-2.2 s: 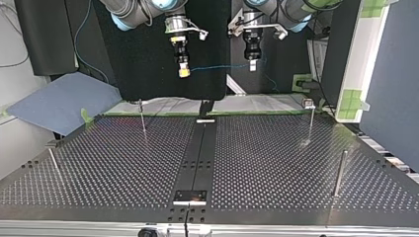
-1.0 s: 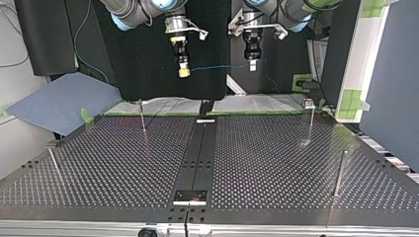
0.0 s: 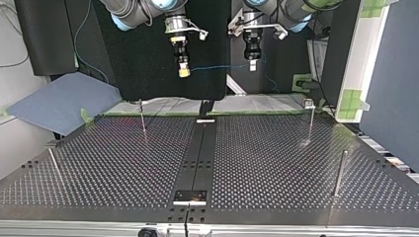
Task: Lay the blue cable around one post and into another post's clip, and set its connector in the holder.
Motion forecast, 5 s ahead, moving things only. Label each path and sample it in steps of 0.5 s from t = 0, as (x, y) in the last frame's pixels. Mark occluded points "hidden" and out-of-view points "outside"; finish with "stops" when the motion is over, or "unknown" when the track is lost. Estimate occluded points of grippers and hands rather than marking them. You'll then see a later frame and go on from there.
blue cable with connector: (240, 67) (240, 67) (240, 67) (240, 67) (240, 67) (239, 67) (239, 67) (238, 67) (238, 73) (240, 86) (247, 96)
robot's left gripper: (252, 69) (252, 69) (252, 69) (252, 69) (252, 69) (252, 69) (255, 72) (255, 72) (253, 78) (262, 91) (281, 101)
robot's right gripper: (184, 72) (184, 72) (184, 72) (184, 72) (184, 72) (184, 72) (180, 67) (180, 64) (181, 73) (178, 90) (182, 101)

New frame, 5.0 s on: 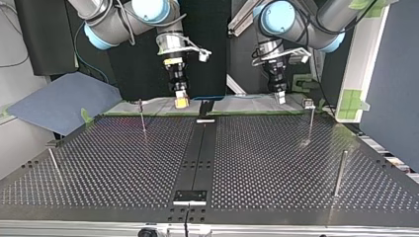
blue cable with connector: (247, 96) (259, 103) (271, 110) (285, 120) (301, 129) (312, 137) (320, 143) (318, 147) (310, 150) (302, 150) (296, 149)
robot's left gripper: (281, 101) (298, 109) (317, 114) (339, 129) (365, 149) (392, 176) (407, 182) (412, 184) (391, 188) (371, 184) (367, 182)
robot's right gripper: (182, 101) (187, 111) (196, 118) (206, 127) (218, 131) (218, 140) (220, 142) (212, 148) (201, 153) (195, 153) (194, 146)

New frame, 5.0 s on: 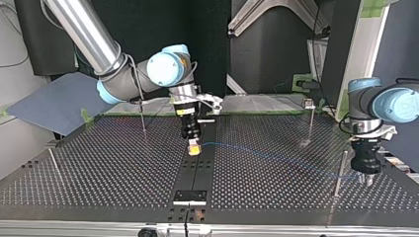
blue cable with connector: (296, 149) (292, 147) (287, 145) (280, 144) (275, 141) (271, 139) (267, 135) (265, 129) (262, 131) (260, 133) (258, 132)
robot's left gripper: (367, 182) (366, 181) (361, 180) (361, 178) (349, 173) (347, 172) stops
robot's right gripper: (194, 146) (190, 136) (179, 127) (164, 119) (148, 109) (137, 97) (134, 76) (128, 65) (122, 72) (113, 76) (106, 72)

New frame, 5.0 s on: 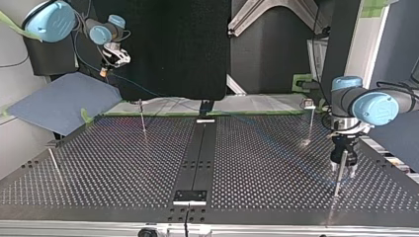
robot's left gripper: (344, 172) (343, 172) (342, 171) (343, 169) (342, 164) (331, 155) (330, 146) (327, 154) (341, 161) (346, 158) (355, 157)
robot's right gripper: (106, 72) (100, 69) (104, 80) (105, 81) (107, 84) (107, 84) stops

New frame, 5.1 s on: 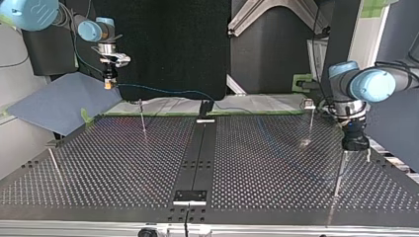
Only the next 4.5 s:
robot's left gripper: (359, 159) (360, 161) (355, 158) (360, 150) (385, 152) (391, 169) (383, 178) (355, 160) (350, 146) (345, 132)

